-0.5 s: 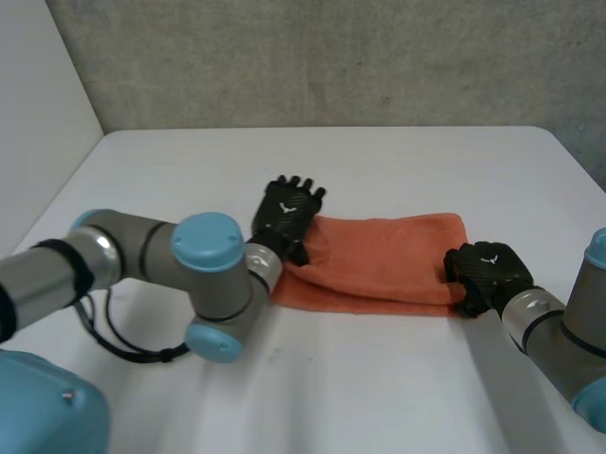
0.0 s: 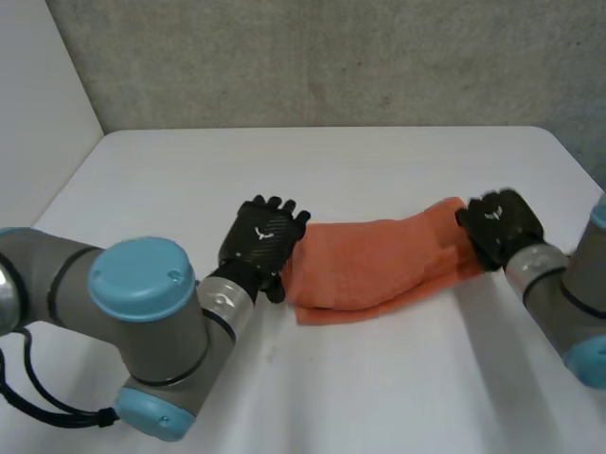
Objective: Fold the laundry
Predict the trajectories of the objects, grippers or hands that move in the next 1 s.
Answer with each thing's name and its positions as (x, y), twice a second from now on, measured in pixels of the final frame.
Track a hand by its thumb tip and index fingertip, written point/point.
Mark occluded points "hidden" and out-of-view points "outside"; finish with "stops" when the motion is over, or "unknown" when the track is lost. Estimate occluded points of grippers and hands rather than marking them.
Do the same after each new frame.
orange towel: (379, 265) (340, 267) (345, 268)
left hand: (277, 299)/(305, 216) (237, 255)/(251, 168) (330, 276)/(345, 198)
right hand: (472, 252)/(460, 219) (289, 267)/(276, 248) (375, 270)/(360, 198)

